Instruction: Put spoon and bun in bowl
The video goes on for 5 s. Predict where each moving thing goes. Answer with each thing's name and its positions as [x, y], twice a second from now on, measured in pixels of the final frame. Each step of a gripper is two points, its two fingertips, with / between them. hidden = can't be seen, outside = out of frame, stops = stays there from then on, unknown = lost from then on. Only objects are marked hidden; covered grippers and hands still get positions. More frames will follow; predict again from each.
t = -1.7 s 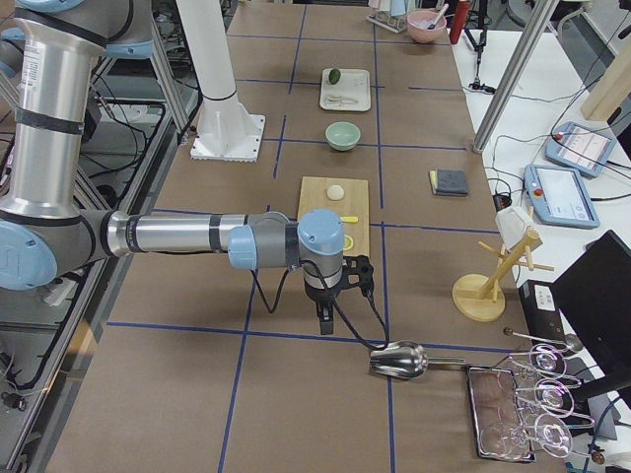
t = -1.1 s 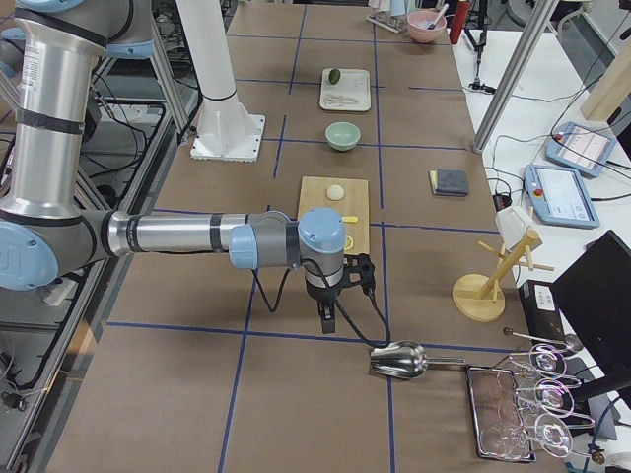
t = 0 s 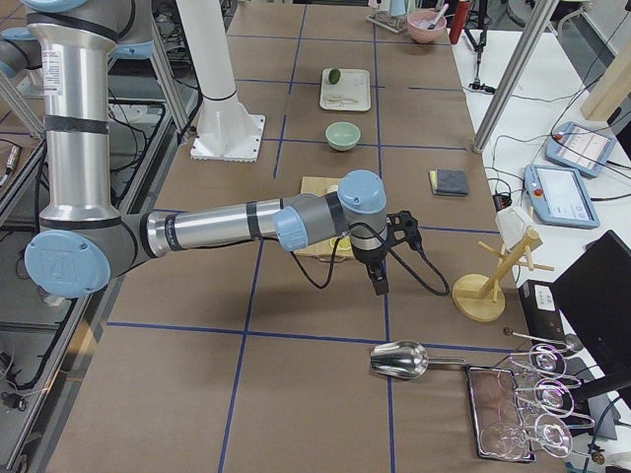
white spoon: [341, 100] [341, 100] [341, 100] [341, 100] [341, 100] [341, 100] [341, 100] [342, 100] [345, 115] [348, 126] [350, 128]
robot's left gripper: outside/[378, 5] [391, 22]/[380, 28] [370, 60]/[363, 68] [355, 85]/[352, 95] [351, 95]/[349, 104] [350, 101]/[349, 104] [350, 100]/[350, 102] [357, 103]/[359, 104] [361, 119]/[364, 120] [357, 125]/[359, 126] [351, 123]/[357, 127]

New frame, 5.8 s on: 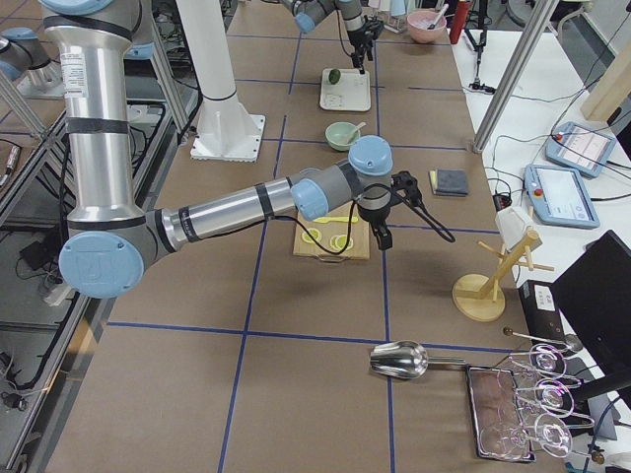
round white bun: hidden [335, 192] [335, 192] [335, 192] [335, 192] [335, 192] [340, 173] [345, 154] [344, 145] [342, 142] [340, 139]
robot's left gripper: [370, 63]/[363, 75] [384, 14]/[375, 25] outside outside stops
robot's right gripper: [369, 219]/[382, 247] [350, 173]/[359, 199] [331, 163]/[337, 186] [323, 173]/[328, 193] [332, 175]/[336, 193] [334, 183]/[337, 195] [337, 187]/[337, 189] [344, 158]/[344, 160] [348, 131]/[348, 132] [344, 132]/[344, 133] [343, 124]/[343, 136]

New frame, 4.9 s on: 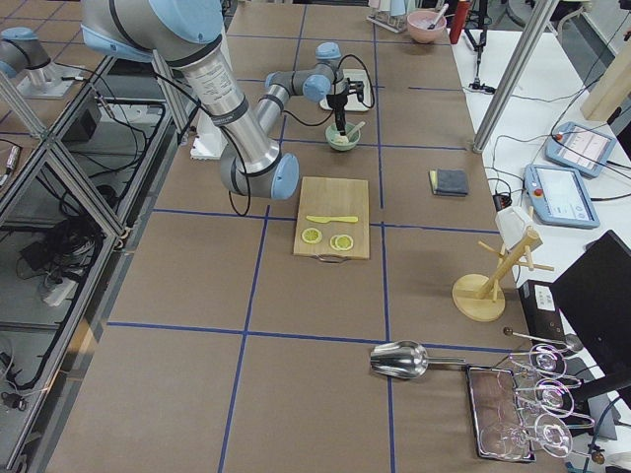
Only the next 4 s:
robot's right gripper: [343, 126]/[343, 136] [354, 124]/[356, 140] [371, 153]/[380, 173] [375, 229]/[390, 253] [350, 290]/[359, 323] [335, 304]/[341, 338] stops

